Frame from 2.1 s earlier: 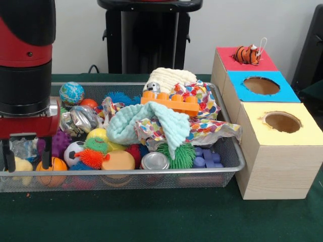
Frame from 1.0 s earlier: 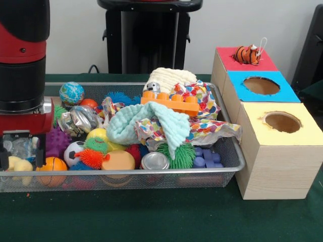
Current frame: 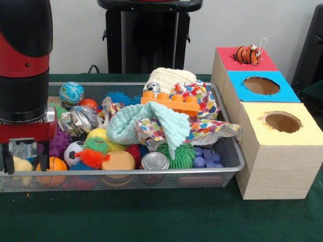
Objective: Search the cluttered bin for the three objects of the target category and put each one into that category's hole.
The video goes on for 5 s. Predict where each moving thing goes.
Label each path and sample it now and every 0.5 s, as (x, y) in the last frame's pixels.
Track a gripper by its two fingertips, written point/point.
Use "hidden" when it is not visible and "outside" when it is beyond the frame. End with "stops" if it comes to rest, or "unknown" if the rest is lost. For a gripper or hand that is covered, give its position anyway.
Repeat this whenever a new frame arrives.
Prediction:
yellow plush duck: (19, 169) (19, 169) (19, 169) (19, 169) (19, 169) (19, 169) (18, 169) (19, 167) (24, 166) (23, 164) (26, 157)
gripper: (37, 172)/(11, 175) (26, 170)/(0, 173) (14, 160)/outside (20, 160)/outside (35, 159)/(13, 162) (32, 164)/(10, 167) (22, 169)/outside (26, 176)/(5, 179) (33, 178)/(14, 180) (28, 179)/(27, 179) (31, 171)/(31, 171)

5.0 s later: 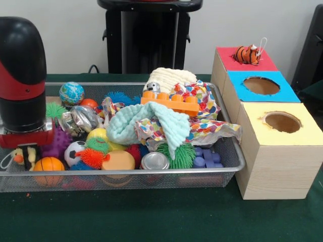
yellow plush duck: (26, 157) (39, 127) (65, 97) (99, 75) (140, 51) (167, 42) (189, 38) (219, 31) (237, 27) (247, 25) (248, 25)
gripper: (31, 171)/(31, 171) (42, 140)/(42, 141) (69, 111)/(68, 111) (105, 86)/(105, 86) (145, 62)/(144, 62) (174, 50)/(174, 50) (200, 47)/(200, 47) (226, 39)/(226, 39) (244, 34)/(244, 34) (253, 33)/(253, 33) (256, 32)/(256, 32)

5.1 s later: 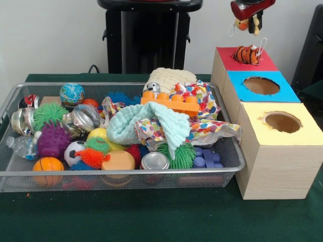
yellow plush duck: (248, 25) (243, 26) (239, 28) (241, 29) (246, 31) (252, 35) (253, 38) (251, 40) (249, 40) (249, 37) (247, 32)
gripper: (255, 32)/(255, 32) (250, 34)/(250, 34) (246, 36)/(246, 36) (247, 37)/(247, 37) (251, 39)/(251, 39) (258, 44)/(258, 44) (260, 48)/(260, 48) (256, 49)/(255, 49) (255, 49)/(255, 49) (255, 47)/(255, 47) (253, 41)/(253, 41)

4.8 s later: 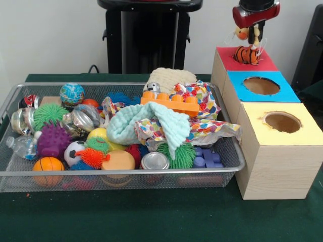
yellow plush duck: (248, 34) (244, 29) (244, 29) (248, 31) (249, 33) (247, 35) (245, 37) (244, 43) (243, 51) (244, 57) (244, 62)
gripper: (255, 44)/(254, 44) (250, 38)/(250, 38) (250, 38)/(250, 38) (254, 41)/(254, 41) (255, 43)/(255, 43) (253, 44)/(253, 44) (251, 46)/(251, 46) (250, 51)/(250, 51) (248, 59)/(248, 59) (248, 69)/(248, 69) (247, 76)/(247, 76)

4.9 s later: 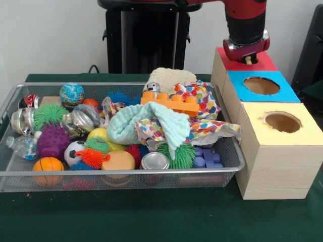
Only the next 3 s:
gripper: (247, 74)/(247, 74) (250, 76)/(240, 79) (250, 76)/(240, 79) (250, 68)/(239, 71) (254, 52)/(240, 56) (255, 49)/(240, 54) (251, 50)/(236, 54)

